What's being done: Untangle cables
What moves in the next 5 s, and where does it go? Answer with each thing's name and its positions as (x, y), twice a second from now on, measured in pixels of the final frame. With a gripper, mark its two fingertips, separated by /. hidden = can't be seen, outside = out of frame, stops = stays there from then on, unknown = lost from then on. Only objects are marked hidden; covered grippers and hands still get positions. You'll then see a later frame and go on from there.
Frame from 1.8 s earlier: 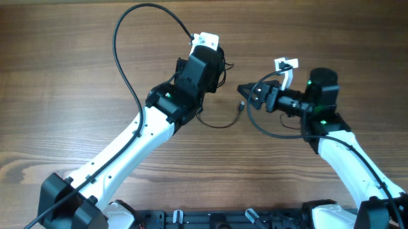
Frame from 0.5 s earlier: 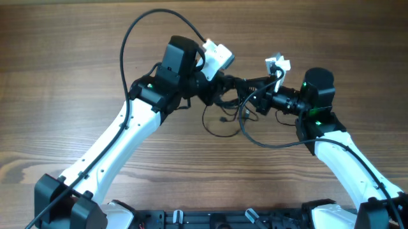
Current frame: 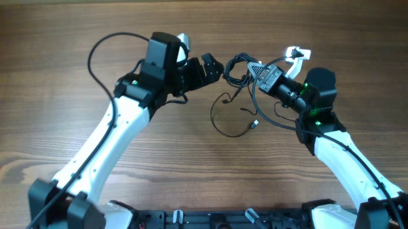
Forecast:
tangled black cables: (237, 86) (233, 85) (230, 79) (230, 70) (234, 71) (241, 77) (248, 82) (254, 86) (222, 76) (235, 97) (239, 102)
robot's left gripper: (196, 79)/(222, 68) (226, 79)/(229, 76) (198, 57)/(198, 57) (219, 60)/(219, 59) (214, 52)/(214, 52) (233, 58)/(233, 58) (237, 68)/(237, 69) (253, 82)/(253, 82) (215, 61)/(215, 61) (227, 86)/(227, 87) (237, 94)/(237, 95)
robot's right gripper: (250, 65)/(251, 65) (248, 67)/(249, 68) (231, 87)/(248, 80) (223, 78)/(236, 73) (226, 92)/(226, 92) (241, 83)/(241, 83) (247, 79)/(247, 79) (251, 72)/(253, 73) (246, 76)/(253, 79) (257, 81)/(266, 70) (250, 76)/(261, 67)

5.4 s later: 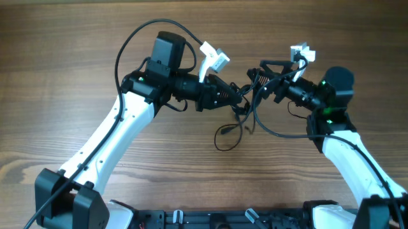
tangled black cables: (242, 105) (251, 92) (244, 85) (234, 70) (251, 90) (247, 76) (231, 61) (228, 56) (238, 50) (218, 62) (237, 78)
robot's left gripper: (241, 99)/(241, 99) (238, 97)/(238, 97) (232, 79)/(232, 79) (224, 63)/(224, 63) (243, 84)/(243, 84) (229, 79)/(229, 79) (222, 51)/(222, 51) (223, 49)/(223, 49) (233, 41)/(232, 41) (200, 41)/(200, 41) (229, 73)/(229, 73)
robot's right gripper: (250, 70)/(262, 63) (291, 58)/(303, 63) (283, 72)/(289, 70) (260, 74)/(265, 71) (255, 58)/(262, 58) (303, 59)/(315, 72) (294, 63)/(302, 68) (234, 86)/(244, 74) (230, 64)/(235, 62) (231, 90)/(233, 89) (273, 81)/(278, 61)

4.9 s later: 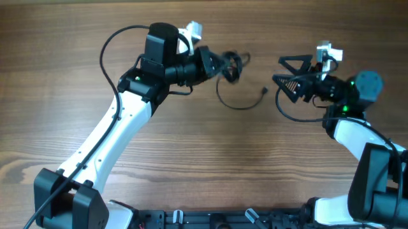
tangled black cables: (235, 74) (248, 93) (256, 102) (245, 93) (237, 91) (228, 83) (224, 80) (228, 91) (233, 101) (237, 99) (240, 91)
robot's left gripper: (227, 63)/(227, 63) (243, 100)/(243, 100) (216, 90)/(242, 87) (215, 74)/(235, 64) (233, 77)/(234, 77) (193, 49)/(193, 49) (221, 62)/(221, 62) (197, 61)/(198, 61) (224, 80)/(224, 81) (220, 88)/(235, 94) (217, 90)/(230, 75)
robot's right gripper: (274, 77)/(279, 60) (250, 100)/(248, 81) (250, 74)/(250, 74) (244, 68)/(244, 68) (242, 69)/(242, 71) (273, 67)/(281, 64) (220, 86)/(229, 72) (236, 83)/(241, 78) (257, 84)/(257, 70) (241, 79)/(241, 79) (250, 62)/(250, 62)

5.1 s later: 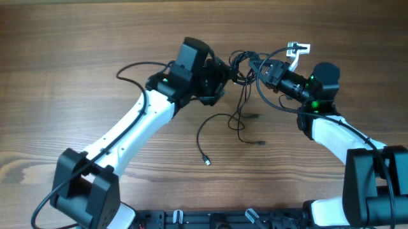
tangled black cables: (240, 89) (239, 91) (228, 92) (226, 95) (232, 99) (229, 97) (226, 94) (226, 91) (228, 98) (224, 91) (218, 92)
robot's left gripper: (226, 90)/(238, 72) (239, 87)/(244, 77) (222, 77)/(222, 76) (236, 84)/(237, 84) (235, 75)/(236, 75) (216, 77)/(216, 77) (221, 78)/(222, 78) (219, 73)/(220, 73) (238, 80)/(239, 80) (228, 82)/(228, 82) (217, 74)/(217, 74)
robot's right gripper: (250, 62)/(250, 62) (250, 64)/(250, 65) (243, 74)/(253, 78) (259, 83)/(261, 76) (248, 86)/(248, 85) (250, 88)/(252, 76) (236, 72)/(239, 80) (273, 62)/(275, 73) (242, 69)/(242, 84) (257, 78)/(257, 78) (270, 72)/(273, 81)

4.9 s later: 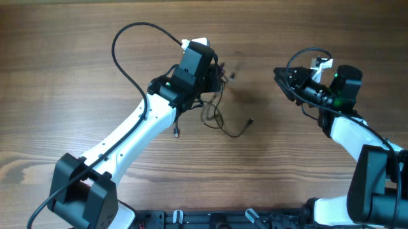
tangled black cables: (214, 93) (235, 90) (228, 69) (238, 73) (244, 76) (243, 78) (243, 78) (243, 79) (243, 79) (242, 80) (238, 82)
robot's left gripper: (211, 73)/(211, 73) (239, 70)/(240, 70) (224, 45)/(224, 45) (241, 55)/(241, 55) (237, 62)/(242, 59) (233, 66)/(241, 65) (201, 62)/(208, 59) (234, 73)/(249, 70) (230, 64)/(246, 62) (236, 67)/(241, 66) (234, 68)/(235, 68)
robot's right gripper: (274, 70)/(275, 77) (260, 81)/(265, 84) (252, 78)/(254, 88) (249, 58)/(248, 65) (245, 65)/(245, 65) (244, 68)/(244, 69) (244, 71)/(244, 71) (244, 70)/(244, 71) (243, 71)/(244, 71) (243, 73)/(243, 73) (241, 71)/(246, 76)

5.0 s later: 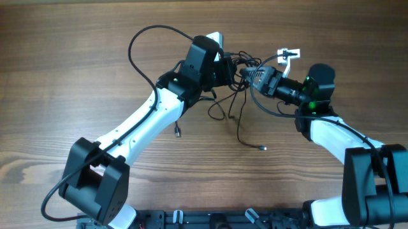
tangled black cables: (238, 82) (237, 91) (237, 101) (236, 102) (242, 103) (244, 106) (239, 93) (235, 81) (242, 85) (227, 86) (239, 98)
robot's left gripper: (234, 68)/(235, 68) (236, 72)/(236, 72) (243, 83)/(243, 83) (243, 85)/(244, 85) (253, 88)/(253, 88) (255, 95)/(256, 95) (223, 63)/(223, 63) (238, 56)/(238, 56) (243, 67)/(244, 67) (234, 69)/(234, 69) (241, 89)/(241, 89)
robot's right gripper: (241, 71)/(246, 76) (294, 65)/(298, 80) (260, 80)/(261, 74) (257, 82)/(255, 84) (257, 75)/(256, 79) (277, 66)/(280, 80) (251, 87)/(255, 91) (227, 92)/(227, 92) (244, 96)/(244, 96) (258, 87)/(260, 87) (270, 87)/(274, 87)

